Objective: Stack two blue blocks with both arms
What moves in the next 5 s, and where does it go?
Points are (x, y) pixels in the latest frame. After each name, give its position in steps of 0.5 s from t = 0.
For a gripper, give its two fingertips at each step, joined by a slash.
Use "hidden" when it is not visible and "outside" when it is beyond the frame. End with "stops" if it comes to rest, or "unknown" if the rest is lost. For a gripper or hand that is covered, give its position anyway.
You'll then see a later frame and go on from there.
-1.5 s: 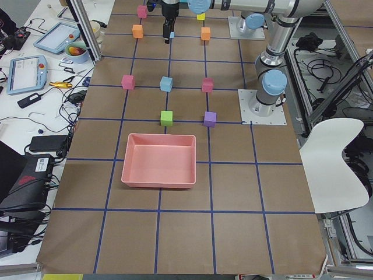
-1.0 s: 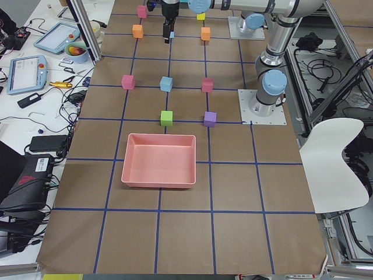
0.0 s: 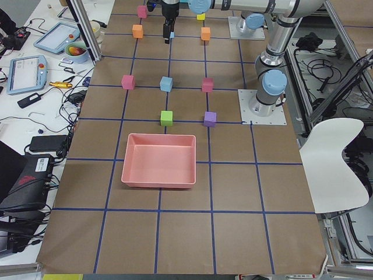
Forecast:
light blue block: (166, 84) (166, 84) (166, 84) (166, 84) (166, 84) (166, 84) (166, 84) (166, 85) (163, 83) (161, 81) (155, 76)
light blue block: (170, 32) (170, 32) (170, 32) (170, 32) (170, 32) (162, 28) (153, 35) (143, 46) (141, 51) (141, 55) (141, 55)
right gripper: (167, 43)/(167, 36) (166, 56)/(167, 49) (166, 68)/(166, 61) (165, 81)/(166, 74) (164, 86)/(166, 79) (165, 88)/(167, 82) (165, 88)/(166, 82) (166, 88)/(166, 82) (164, 86)/(163, 81) (161, 84)/(161, 79) (155, 79)/(154, 74)
left gripper: outside outside outside (167, 27)/(168, 22) (169, 33)/(169, 28) (162, 30)/(162, 26) (152, 37)/(153, 33) (142, 49)/(143, 44) (140, 53)/(142, 49) stops

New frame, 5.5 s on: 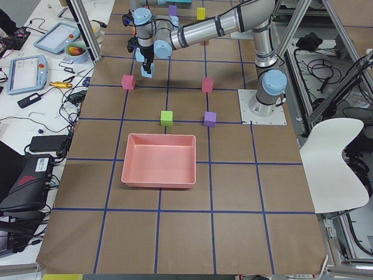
light blue block: (147, 70) (143, 62) (138, 53) (137, 48) stops
right gripper: (149, 73)/(147, 68) (144, 65)/(142, 60) (140, 56)/(137, 51) (139, 51)/(136, 47) (141, 51)/(138, 45) (141, 50)/(139, 45) (141, 51)/(139, 45) (141, 51)/(139, 45) (141, 50)/(138, 44) (142, 48)/(139, 41) (147, 43)/(145, 37)
left gripper: (140, 51)/(142, 45) (140, 46)/(141, 41) (140, 41)/(141, 36) (140, 39)/(141, 34) (140, 39)/(141, 34) (140, 39)/(141, 34) (140, 40)/(141, 35) (140, 40)/(141, 35) (140, 39)/(141, 34) (143, 37)/(143, 31) (147, 33)/(147, 27)

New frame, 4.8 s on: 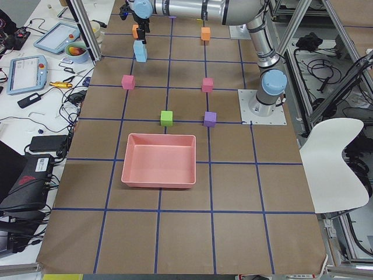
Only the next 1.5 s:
right gripper: (145, 44)/(142, 37) (153, 43)/(151, 36) (162, 42)/(161, 35) (171, 41)/(171, 34)

